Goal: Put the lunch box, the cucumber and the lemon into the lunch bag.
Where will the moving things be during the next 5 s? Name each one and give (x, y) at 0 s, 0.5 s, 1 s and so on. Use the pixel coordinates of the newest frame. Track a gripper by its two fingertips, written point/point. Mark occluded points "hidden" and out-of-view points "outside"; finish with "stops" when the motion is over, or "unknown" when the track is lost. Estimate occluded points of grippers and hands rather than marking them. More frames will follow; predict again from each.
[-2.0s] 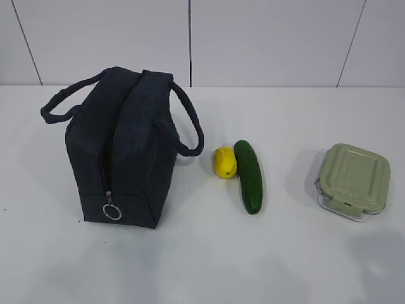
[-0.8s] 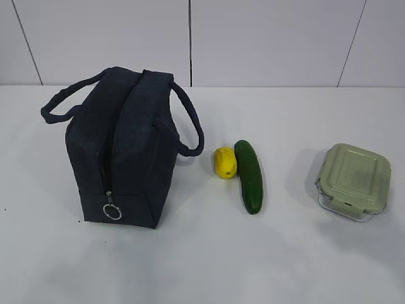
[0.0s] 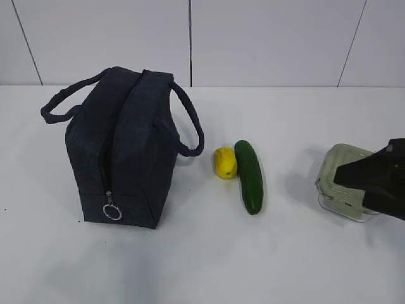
robot's right gripper: (339, 182)/(365, 203) (375, 154)/(385, 180) (398, 167)/outside (400, 161)/outside (399, 152)/outside (396, 172)/outside (390, 175)/(404, 201) (383, 173)/(393, 199) (377, 171)/(384, 198) (375, 171)/(382, 197) (371, 176)/(378, 202)

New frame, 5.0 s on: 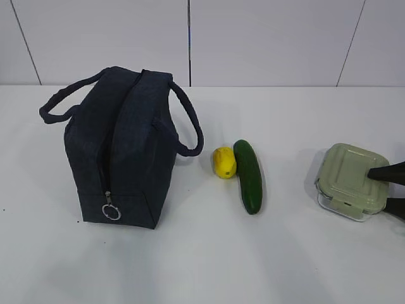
green-lidded lunch box: (352, 182) (341, 177) (335, 175) (335, 175) (335, 175) (335, 175) stops
robot's right gripper: (371, 176)/(378, 202) (356, 170)/(363, 196) (350, 168)/(357, 193) (350, 167)/(357, 193) (350, 167)/(357, 193) (351, 169)/(356, 191) (351, 170)/(356, 190) (351, 170)/(356, 190) stops

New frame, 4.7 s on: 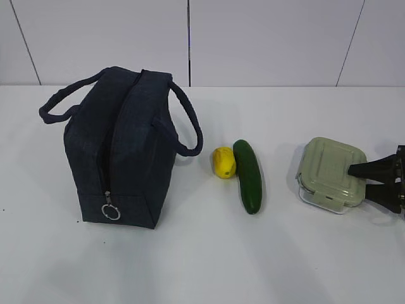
green-lidded lunch box: (332, 175) (332, 175) (331, 176) (330, 178) (331, 179) (333, 181) (335, 182) (341, 168) (339, 157) (341, 132) (325, 103)
robot's right gripper: (351, 173)/(355, 190) (351, 174)/(355, 190) (350, 174)/(355, 191) (350, 177)/(354, 194) (350, 178)/(355, 195) (352, 178)/(359, 194) (354, 178)/(361, 195) (359, 165)/(366, 183) (361, 153)/(367, 172) (360, 127)/(366, 146) (365, 89)/(368, 110)

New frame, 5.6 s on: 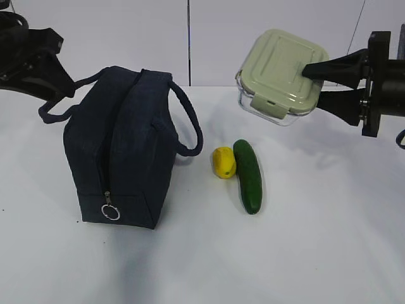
navy lunch bag: (122, 147) (130, 145) (164, 130) (190, 98) (165, 86) (177, 85) (178, 92) (176, 100) (175, 111) (174, 115) (183, 124)
green-lidded lunch box: (282, 77) (264, 78) (252, 61) (239, 40) (241, 62) (212, 72) (200, 79) (192, 86) (184, 99) (180, 105) (184, 125)
green cucumber: (249, 176) (249, 176) (253, 176) (261, 176) (261, 176) (261, 176) (261, 176) (261, 176) (261, 176) (261, 176) (267, 176)
robot's left gripper: (55, 94)/(73, 91) (87, 119)/(101, 115) (146, 109)/(146, 109) (178, 64)/(178, 64) (175, 37)/(175, 36) (185, 37)/(186, 37) (200, 35)/(201, 35) (201, 64)/(201, 63) (202, 75)/(202, 74) stops
robot's right gripper: (302, 72)/(304, 96) (284, 77)/(287, 100) (273, 49)/(276, 73) (262, 32)/(264, 57) (261, 57)/(267, 79) (222, 66)/(229, 87) (202, 69)/(211, 88) (202, 83)/(212, 100) (188, 92)/(198, 107) (185, 98)/(195, 114) (183, 95)/(194, 112)

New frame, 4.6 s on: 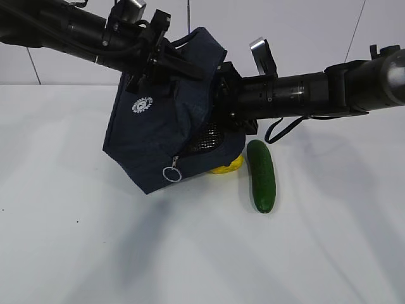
navy lunch bag: (174, 115) (186, 128) (187, 130) (147, 127) (123, 133) (120, 133) stops
green-lidded lunch box: (180, 105) (186, 133) (187, 141) (144, 147) hidden hidden hidden hidden hidden hidden hidden
green cucumber: (261, 176) (269, 176) (303, 188) (335, 205) (334, 204) (329, 202) (326, 200) stops
yellow lemon: (226, 161) (232, 163) (235, 165) (236, 163) (235, 163) stops
robot's left gripper: (202, 78)/(202, 78) (201, 78)/(201, 77) (193, 73)/(194, 73) (129, 85)/(130, 85) (87, 112)/(87, 111) (85, 113)/(91, 107) (80, 99)/(93, 85) (53, 63)/(70, 48) (51, 59)/(68, 45) stops
robot's right gripper: (185, 99)/(195, 114) (182, 93)/(194, 112) (177, 87)/(188, 111) (189, 78)/(200, 100) (215, 90)/(236, 105) (244, 85)/(273, 93) (264, 138)/(296, 144) (295, 187)/(332, 193) (333, 172)/(372, 181) (320, 167)/(355, 179) (313, 182)/(347, 194)

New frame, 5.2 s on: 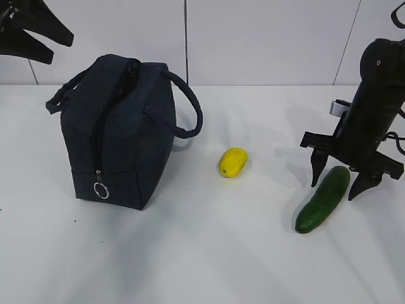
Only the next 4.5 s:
green cucumber: (324, 199) (324, 199) (324, 200) (325, 201) (327, 193) (329, 184) (269, 113) (208, 40) (164, 45) (144, 70)
robot's left gripper: (53, 58)/(70, 42) (53, 58)/(70, 42) (53, 58)/(70, 42) (53, 58)/(70, 42) (53, 57)/(70, 42) (49, 50)/(65, 36) (34, 57)/(51, 47) (52, 62)/(66, 52) (79, 80)/(90, 69) (107, 95)/(112, 90)
robot's right gripper: (315, 185)/(348, 197) (313, 190)/(346, 202) (313, 194)/(345, 206) (316, 194)/(346, 204) (322, 198)/(345, 205) (320, 179)/(342, 183) (252, 100)/(268, 109) (192, 26)/(203, 44) (157, 29)/(170, 48) (129, 58)/(141, 75)

